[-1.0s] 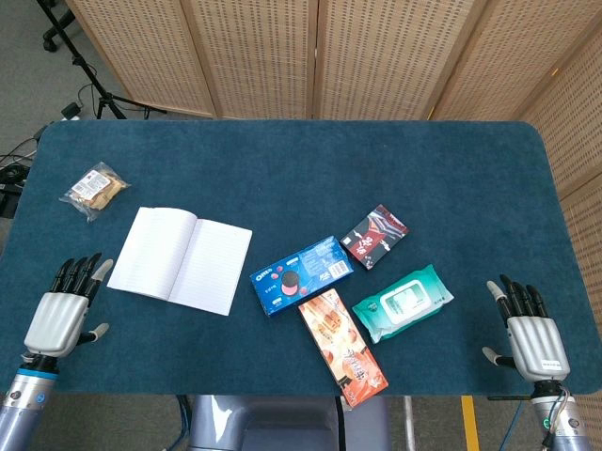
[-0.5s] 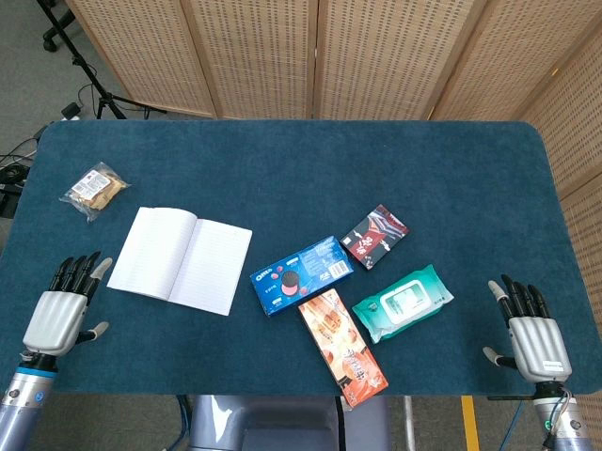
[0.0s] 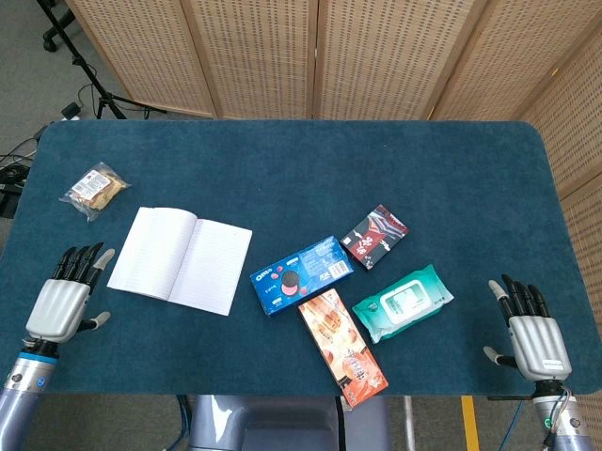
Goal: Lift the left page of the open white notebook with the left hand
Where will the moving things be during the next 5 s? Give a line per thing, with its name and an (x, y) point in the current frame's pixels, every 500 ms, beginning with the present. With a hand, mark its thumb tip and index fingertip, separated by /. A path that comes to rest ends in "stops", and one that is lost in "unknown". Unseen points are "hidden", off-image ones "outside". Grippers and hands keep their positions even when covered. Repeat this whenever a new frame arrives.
white lined notebook: (181, 260) (181, 260) (181, 260) (181, 260) (181, 260) (181, 260) (181, 260) (184, 257) (193, 248) (201, 242) (217, 250)
left robot hand: (108, 314)/(113, 251) (112, 305)/(123, 244) (117, 299)/(130, 241) (122, 296)/(136, 239) (125, 295)/(140, 239) (127, 294)/(142, 237) (130, 294)/(143, 236) (134, 290)/(147, 235) (141, 281)/(154, 232) (153, 274)/(163, 228) (158, 277)/(165, 230)

